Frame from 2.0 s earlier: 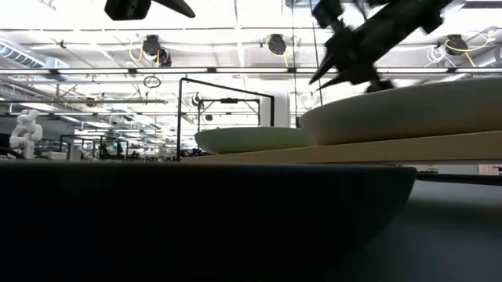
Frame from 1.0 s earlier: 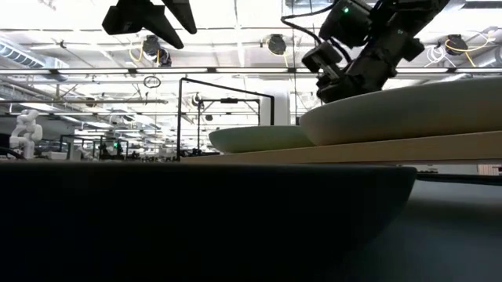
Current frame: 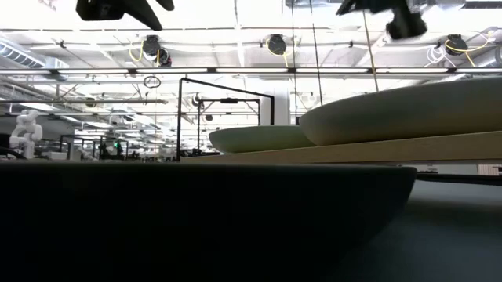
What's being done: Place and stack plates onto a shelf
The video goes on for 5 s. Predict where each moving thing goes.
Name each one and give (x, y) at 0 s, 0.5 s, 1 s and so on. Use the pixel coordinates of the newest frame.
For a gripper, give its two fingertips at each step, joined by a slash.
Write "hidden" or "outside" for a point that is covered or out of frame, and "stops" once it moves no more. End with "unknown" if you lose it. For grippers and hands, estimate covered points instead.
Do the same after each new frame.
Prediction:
robot's left gripper: (160, 28)/(171, 9) (142, 32)/(150, 15) (132, 31)/(140, 14) (127, 32)/(135, 16) (122, 32)/(129, 15) (129, 36)/(136, 21) (142, 44)/(149, 31) (142, 44)/(151, 31) (145, 44)/(154, 31) (137, 39)/(146, 24) (130, 34)/(139, 18)
robot's right gripper: (338, 15)/(338, 15) outside outside outside outside outside outside outside outside outside outside

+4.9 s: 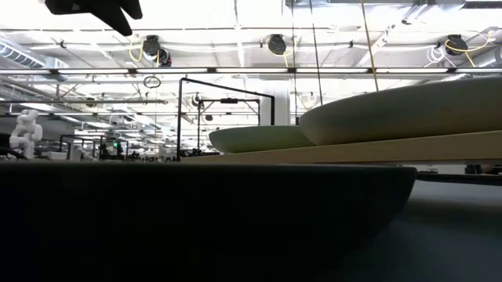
pink plate: hidden hidden (312, 1) (266, 31) (277, 82) (282, 102) (279, 115) (274, 127) (272, 132) stops
robot's left gripper: (130, 34)/(139, 18) (132, 34)/(141, 19) (136, 34)/(145, 19) (141, 40)/(151, 27) (148, 46)/(158, 34) (162, 56)/(171, 47) (164, 58)/(174, 49) (164, 58)/(174, 49) (164, 58)/(174, 49) (164, 57)/(174, 49) (161, 54)/(171, 44)
robot's right gripper: outside outside (332, 4)/(332, 4) (311, 65)/(311, 65) (321, 107)/(321, 107) (333, 119)/(333, 119) (326, 128)/(326, 128) (325, 129)/(330, 134) (325, 126)/(332, 132) (324, 116)/(332, 125) (323, 102)/(323, 102)

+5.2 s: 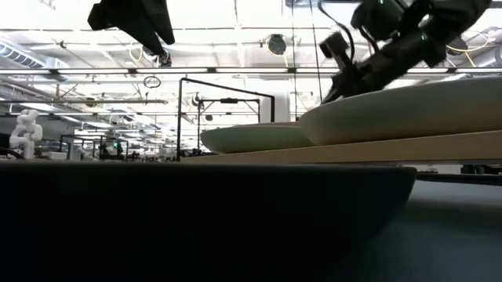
robot's left gripper: (162, 53)/(172, 43) (159, 49)/(169, 38) (144, 43)/(156, 28) (66, 46)/(75, 29) outside outside outside/(2, 144) outside/(1, 155) (0, 170)/(5, 171) (1, 180)/(1, 180) (26, 119)/(26, 119)
robot's right gripper: (315, 112)/(315, 112) (315, 118)/(315, 118) (313, 83)/(313, 83) (322, 33)/(322, 33) (324, 13)/(324, 13) (325, 11)/(325, 11) outside (328, 2)/(328, 2) (323, 9)/(323, 9) stops

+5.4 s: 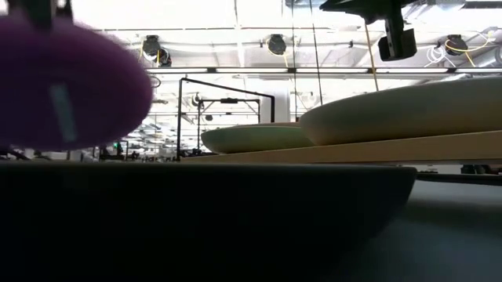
purple plate: (53, 84) (120, 25) (190, 3) (235, 2) (287, 5) (334, 10) (358, 21) (382, 32) (406, 49) (432, 73) (458, 97)
robot's left gripper: (43, 28)/(43, 27) outside outside outside outside outside outside outside (334, 25)/(332, 26) (312, 55)/(309, 56) (352, 7)/(342, 7)
robot's right gripper: (322, 8)/(322, 8) outside outside outside outside stops

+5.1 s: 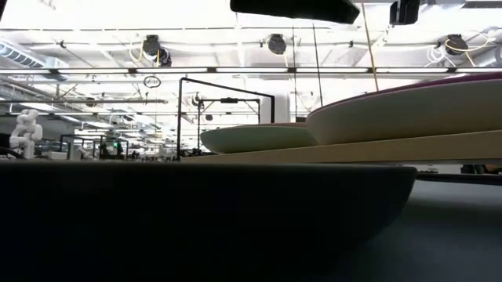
robot's left gripper: (351, 9)/(342, 8) outside outside outside outside outside outside outside (223, 6)/outside (216, 14)/(222, 4) (211, 17)/(217, 7)
robot's right gripper: outside outside (370, 36)/(370, 36) (437, 82)/(437, 82) (424, 120)/(424, 120) (375, 90)/(375, 90) (352, 82)/(352, 82) (337, 102)/(337, 102) (335, 116)/(337, 117) (331, 132)/(333, 134) (327, 143)/(329, 145)

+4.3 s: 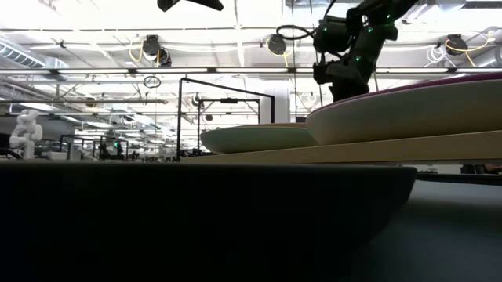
robot's left gripper: (222, 7)/outside (211, 16)/(217, 6) stops
robot's right gripper: (333, 127)/(336, 129) (328, 138)/(330, 140) (337, 156)/(339, 158) (326, 153)/(329, 158) (318, 152)/(322, 155) (328, 169)/(332, 171) (330, 174)/(334, 176) (329, 175)/(331, 174) (325, 173)/(327, 171) (324, 172)/(328, 172) (322, 168)/(325, 171)

